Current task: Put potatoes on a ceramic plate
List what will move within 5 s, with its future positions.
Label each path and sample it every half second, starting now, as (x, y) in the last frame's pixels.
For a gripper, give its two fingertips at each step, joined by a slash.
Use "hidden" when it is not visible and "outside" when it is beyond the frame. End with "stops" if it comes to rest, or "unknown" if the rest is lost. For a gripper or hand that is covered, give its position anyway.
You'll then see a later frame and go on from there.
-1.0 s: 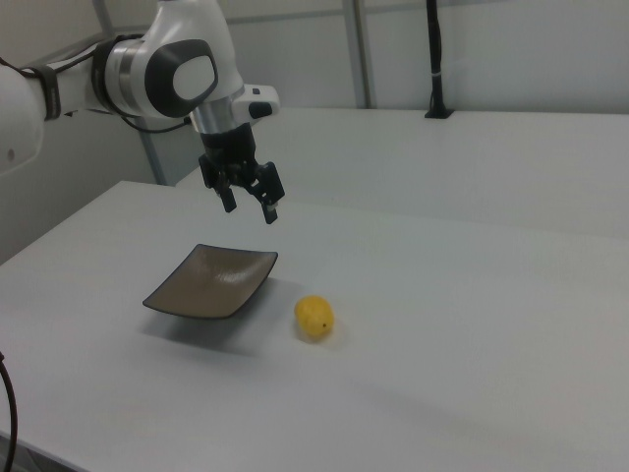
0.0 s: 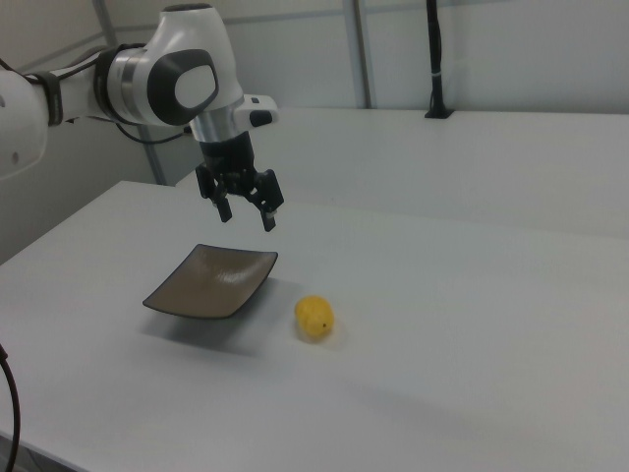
yellow potato: (314, 317) (314, 317) (314, 317) (314, 317) (314, 317) (315, 316) (313, 310) (302, 284) (284, 266) (257, 261) (237, 265)
gripper: (270, 229)/(230, 221) (278, 231)/(232, 231) (311, 246)/(264, 256) (334, 277)/(290, 295) (335, 295)/(292, 314) (337, 304)/(298, 323) (332, 308)/(303, 322) (333, 283)/(303, 297) (302, 261)/(273, 263) (272, 259)/(248, 254) (258, 265)/(232, 255)

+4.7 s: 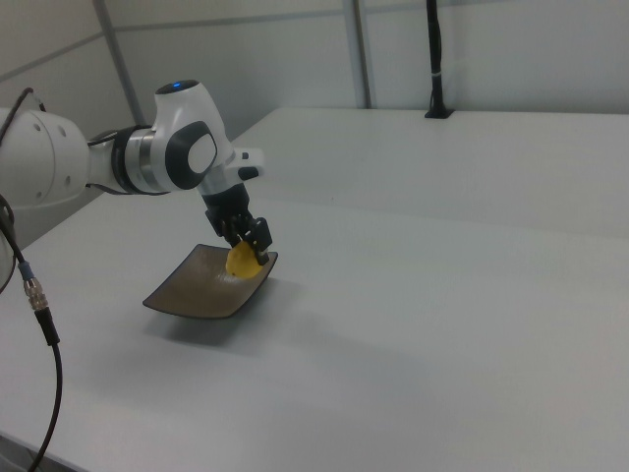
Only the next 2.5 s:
yellow potato: (246, 260) (232, 268) (218, 276) (210, 282) (207, 284) (205, 286)
gripper: (265, 263)/(243, 255) (258, 265)/(230, 254) (255, 269)/(225, 259) (236, 255)/(199, 251) (234, 222)/(196, 210) (237, 220)/(198, 206)

